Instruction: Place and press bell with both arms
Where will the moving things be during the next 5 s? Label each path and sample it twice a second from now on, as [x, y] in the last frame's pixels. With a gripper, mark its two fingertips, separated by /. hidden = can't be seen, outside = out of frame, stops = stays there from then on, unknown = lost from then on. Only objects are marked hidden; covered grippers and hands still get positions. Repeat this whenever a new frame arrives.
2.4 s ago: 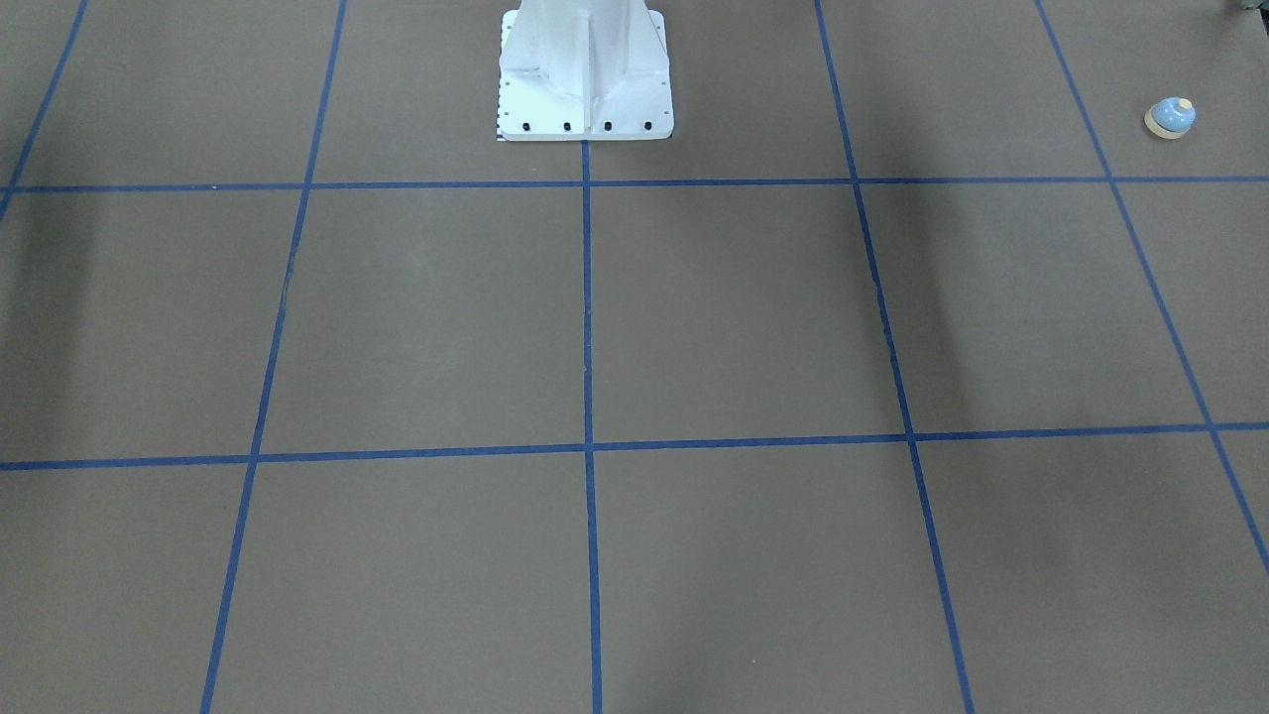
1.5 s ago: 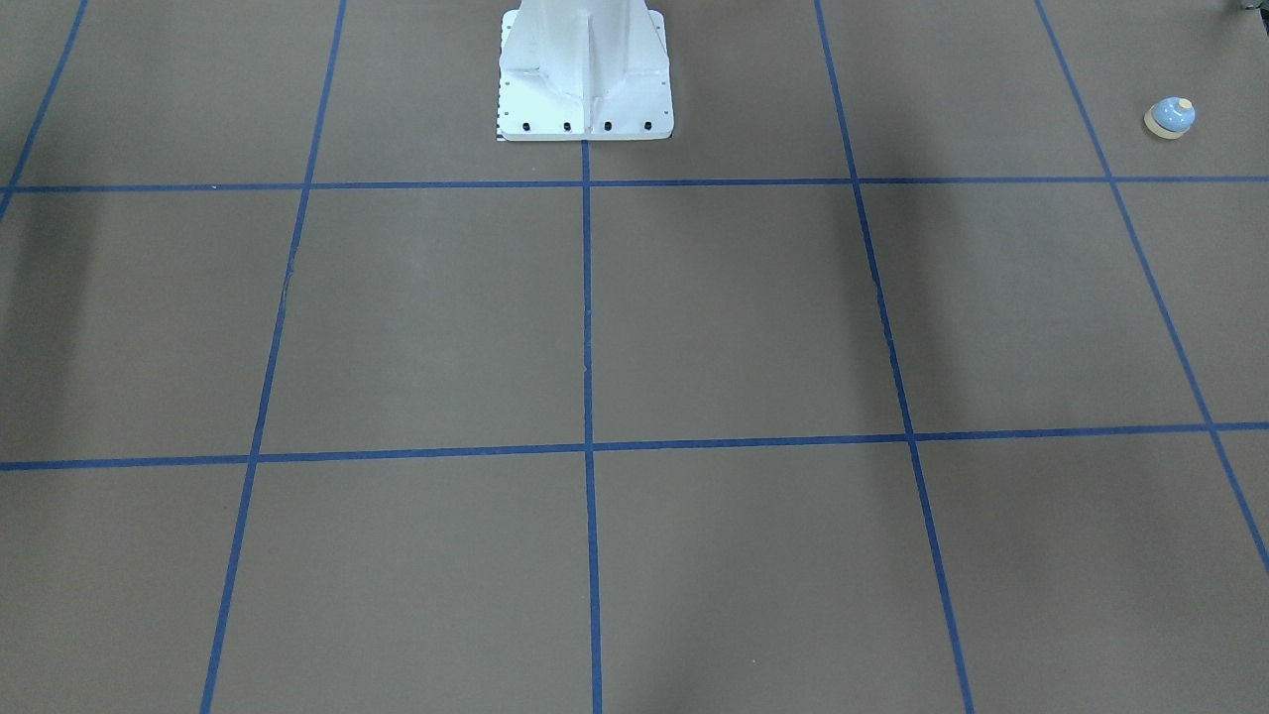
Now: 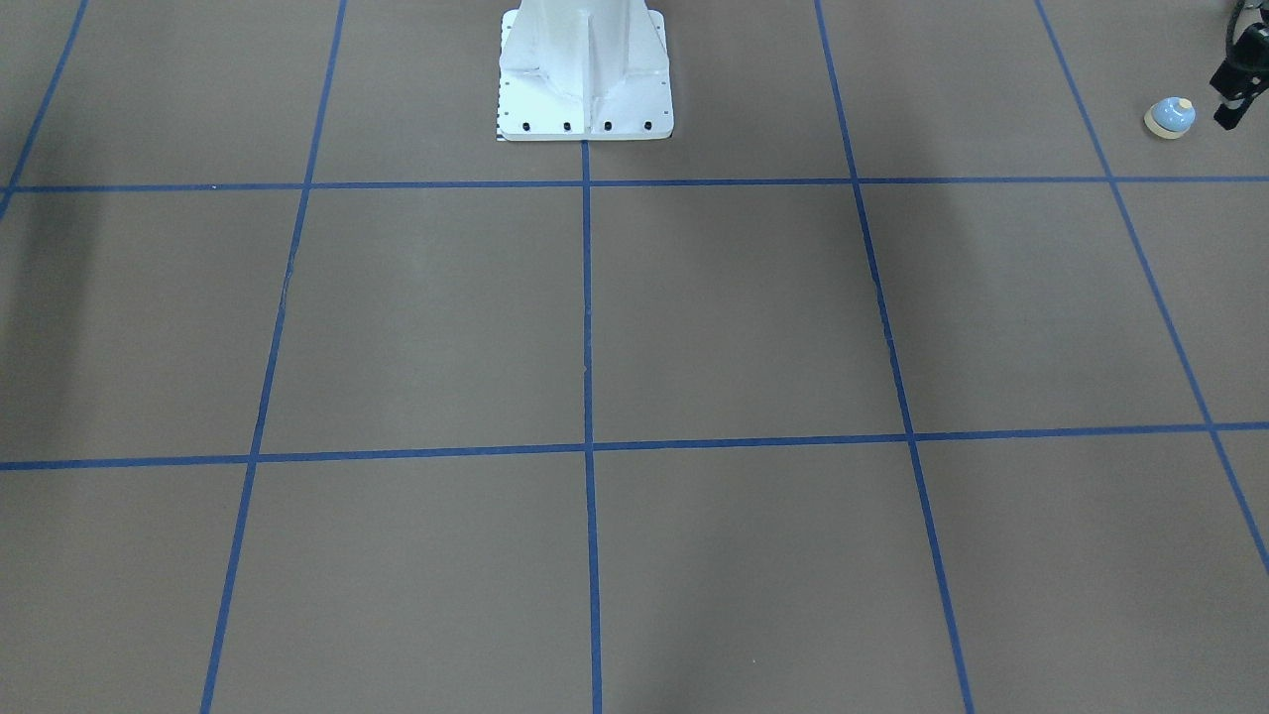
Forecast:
robot's left gripper: outside/[1215, 129] [1205, 106]/[1150, 159] [1224, 79]/[1192, 144] [1224, 61]/[1215, 126] [1205, 80]/[1215, 136] [1173, 99]/[1188, 148] [1162, 98]/[1177, 145] [1158, 98]/[1174, 144] [1155, 96]/[1170, 141] [1165, 98]/[1181, 143] [1173, 100]/[1188, 144]

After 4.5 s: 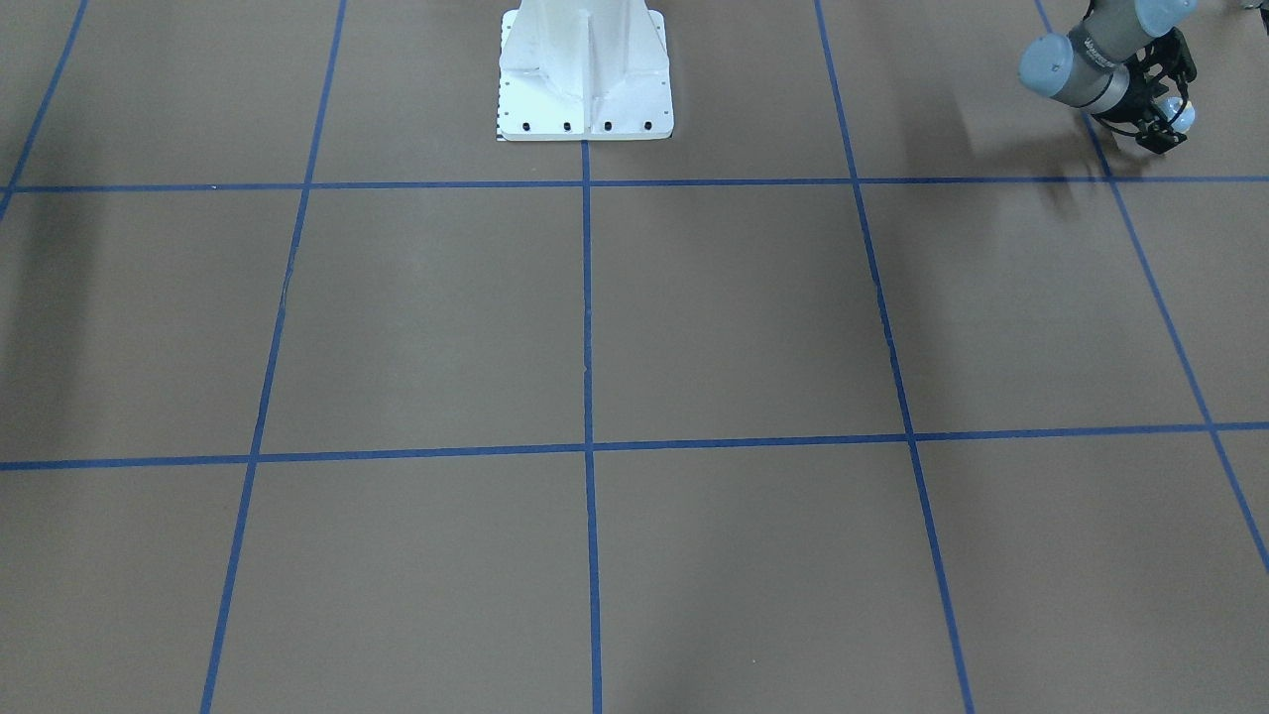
small blue bell: [1170, 119] [1172, 118] [1175, 117] [1186, 114] [1206, 74] [1215, 47] [1154, 97] [1092, 147] [1032, 232] [911, 311] [789, 390]
robot's left gripper: [1164, 98]/[1180, 142] [1173, 100]/[1188, 144] [1175, 103]/[1187, 141] [1187, 103]/[1199, 134] [1230, 70]/[1240, 104] [1223, 25]/[1226, 64] [1189, 26]/[1185, 69] [1104, 128]/[1093, 171] [1100, 212]/[1074, 258] [1023, 295]/[978, 332] [842, 403]/[787, 415]

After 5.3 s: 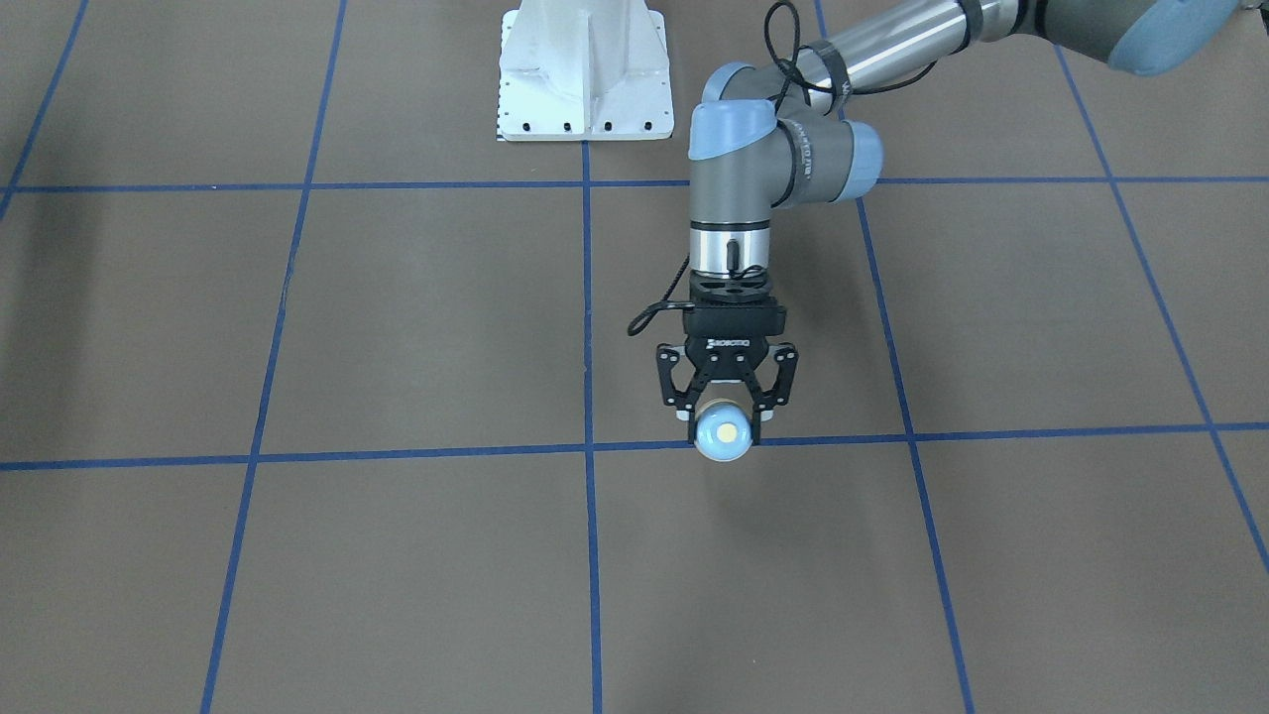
small blue bell: [724, 432] [661, 438] [599, 444] [558, 450] [568, 458] [573, 457] [576, 452] stops
robot's left gripper: [754, 443]/[697, 443] [630, 473]/[576, 466] [582, 469]/[531, 458] [577, 468]/[529, 454] [589, 476]/[541, 463] [595, 478]/[546, 464] [610, 482]/[539, 463] [693, 516]/[614, 500] [886, 550]/[796, 526] [1087, 556]/[989, 524] [1186, 536]/[1086, 502]
robot's right gripper: outside outside outside outside outside outside outside outside outside [202, 414]/[112, 405] [406, 401]/[393, 399]

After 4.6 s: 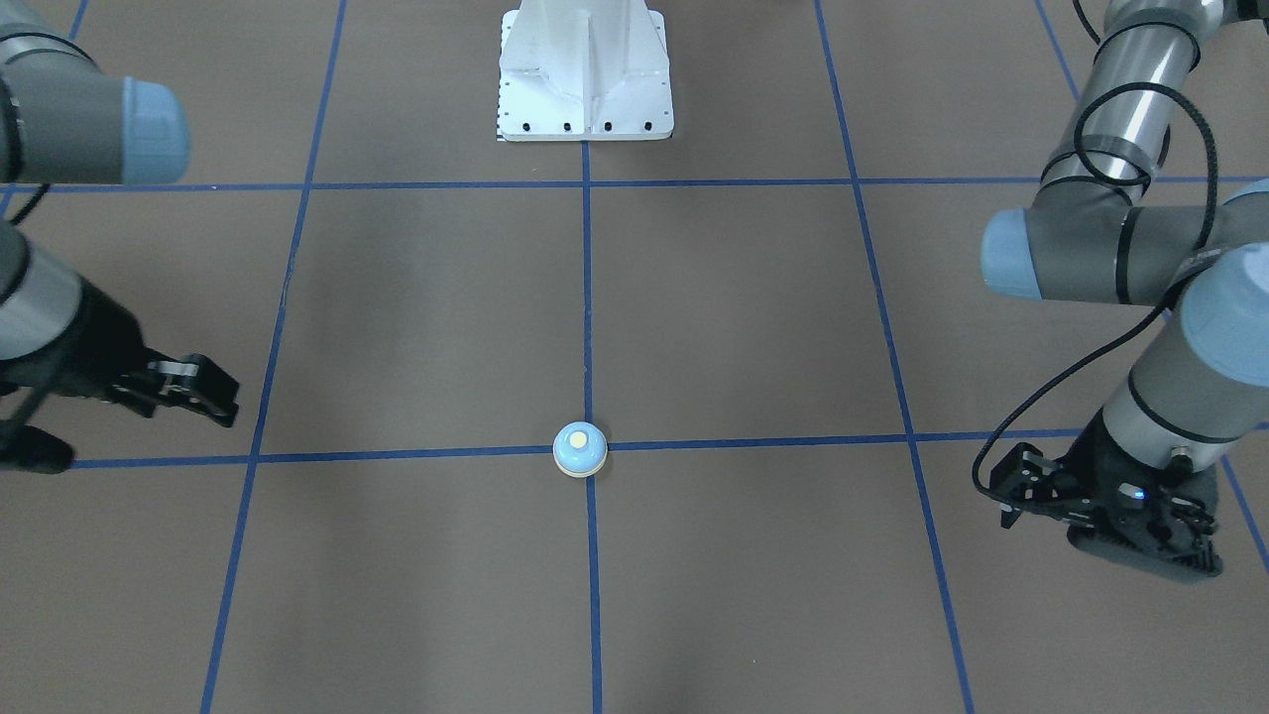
robot's left gripper: [1111, 553]/[1011, 521] [1202, 531]/[1102, 497] [1242, 472]/[1147, 442] [1246, 441]/[1153, 412] [1247, 440]/[1153, 412] [1247, 441]/[1154, 412] [1247, 441]/[1154, 412] [1247, 441]/[1153, 412] [1256, 436]/[1161, 408] outside/[1244, 385] outside
robot's right gripper: [251, 418]/[167, 407] [438, 397]/[434, 397] [544, 424]/[544, 424] [560, 445]/[560, 445] [564, 442]/[564, 442] [562, 448]/[562, 448] [563, 446]/[563, 446] [567, 450]/[567, 450] [508, 416]/[489, 413] [238, 367]/[156, 369] outside

